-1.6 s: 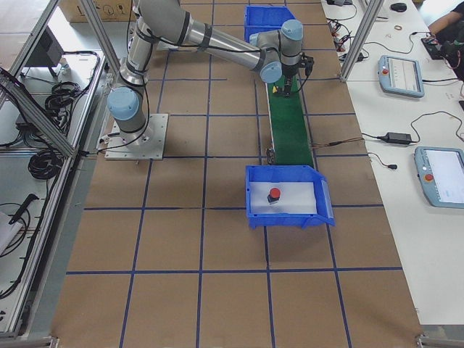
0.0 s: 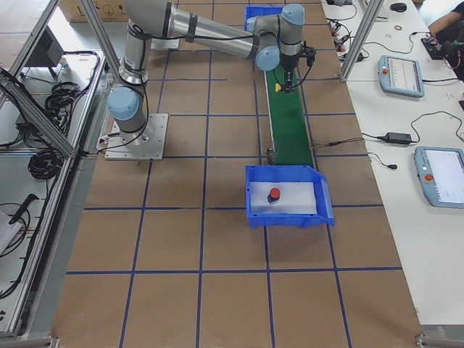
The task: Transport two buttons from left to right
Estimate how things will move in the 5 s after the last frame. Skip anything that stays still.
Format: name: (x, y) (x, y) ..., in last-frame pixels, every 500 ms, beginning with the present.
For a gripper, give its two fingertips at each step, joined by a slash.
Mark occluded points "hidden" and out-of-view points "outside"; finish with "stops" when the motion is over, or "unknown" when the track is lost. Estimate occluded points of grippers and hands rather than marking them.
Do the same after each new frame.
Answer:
yellow-capped push button: (284, 88) (287, 117) (289, 146) (292, 174) (293, 187) (293, 193) (293, 194) (293, 196) (293, 200) stops
robot's right gripper: (288, 86)/(288, 92) (290, 112)/(291, 119) (287, 145)/(289, 154) (294, 172)/(297, 182) (294, 183)/(298, 192) (296, 190)/(299, 199) (297, 191)/(300, 199) (295, 190)/(298, 199) (296, 183)/(303, 202) (292, 151)/(300, 172) (275, 105)/(282, 124)

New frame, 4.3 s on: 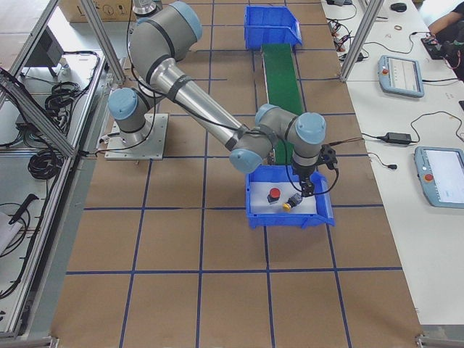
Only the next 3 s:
robot's right gripper: (297, 173)/(305, 194) (282, 127)/(290, 147) (270, 83)/(275, 100) (265, 60)/(270, 75) (261, 42)/(264, 55) (256, 38)/(258, 51) (257, 39)/(260, 52)

